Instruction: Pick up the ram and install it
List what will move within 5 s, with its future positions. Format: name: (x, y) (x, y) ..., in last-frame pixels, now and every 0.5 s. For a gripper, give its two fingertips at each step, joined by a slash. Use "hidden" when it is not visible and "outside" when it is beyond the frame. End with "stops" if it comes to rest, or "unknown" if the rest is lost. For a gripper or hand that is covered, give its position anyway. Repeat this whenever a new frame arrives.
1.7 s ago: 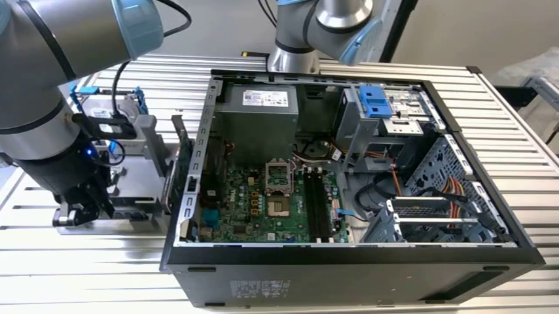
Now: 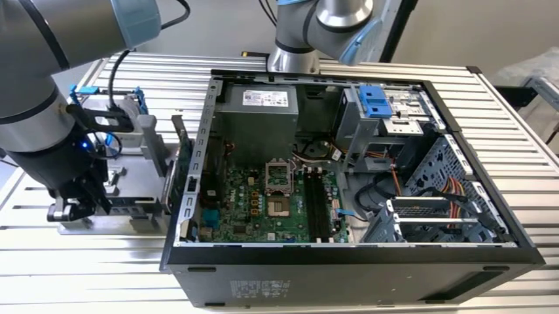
RAM stick: (100, 210) (99, 209) (98, 208) (97, 207) (96, 206) (95, 205) (94, 204) (94, 203) stops
gripper: (103, 211)/(103, 211) (102, 210)/(102, 210) (102, 209)/(102, 209) (101, 208)/(101, 208) (100, 207)/(100, 207) (100, 206)/(100, 206) (99, 205)/(99, 205) (98, 204)/(98, 204) stops

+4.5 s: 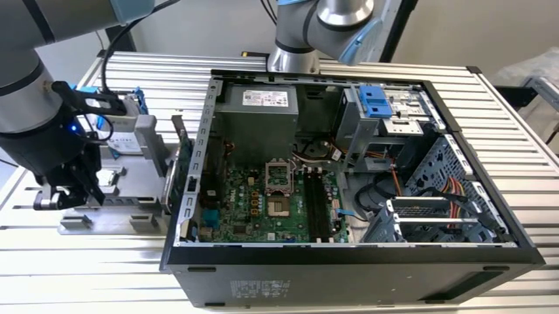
RAM stick: (92, 201) (91, 200) (91, 200) (90, 199) (90, 198) (89, 197) (88, 196) (88, 195) stops
gripper: (96, 202)/(96, 202) (96, 201)/(96, 201) (95, 200)/(95, 200) (95, 200)/(95, 200) (94, 198)/(94, 198) (94, 197)/(94, 197) (94, 195)/(94, 195) (93, 194)/(93, 194) stops

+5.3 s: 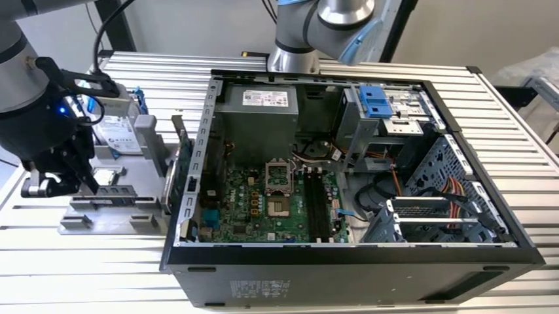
RAM stick: (86, 191) (84, 190) (83, 188) (83, 187) (82, 186) (81, 184) (81, 184) (79, 182) (79, 181) stops
gripper: (90, 190)/(90, 190) (89, 189)/(89, 189) (88, 188)/(88, 188) (87, 187)/(87, 187) (87, 186)/(87, 186) (86, 185)/(86, 185) (85, 183)/(85, 183) (84, 182)/(84, 182) stops

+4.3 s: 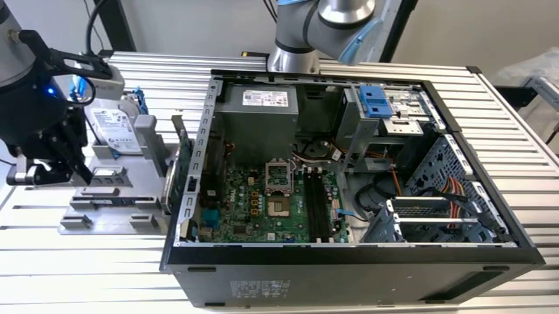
RAM stick: (79, 181) (79, 179) (79, 177) (79, 175) (77, 173) (75, 171) (74, 169) (72, 166) (69, 163) (67, 160) (65, 157)
gripper: (83, 181)/(83, 181) (83, 180)/(83, 180) (83, 178)/(83, 178) (82, 175)/(82, 175) (80, 173)/(80, 173) (78, 171)/(78, 171) (76, 168)/(76, 168) (75, 165)/(75, 165) (72, 163)/(72, 163) (70, 160)/(70, 160) (68, 157)/(68, 157)

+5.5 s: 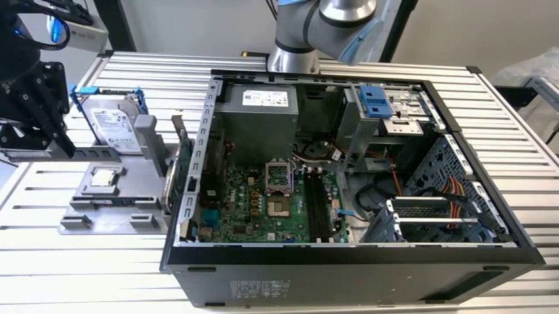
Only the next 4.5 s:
RAM stick: (63, 154) (61, 152) (59, 149) (58, 147) (59, 147) (60, 147) (62, 147) (65, 147) (70, 147) (73, 147)
gripper: (66, 154)/(66, 154) (64, 151)/(64, 151) (62, 148)/(62, 148) (60, 146)/(60, 146) (60, 146)/(60, 146) (61, 146)/(61, 146) (64, 146)/(64, 146) (70, 146)/(70, 146) (75, 146)/(75, 146) (80, 146)/(80, 146)

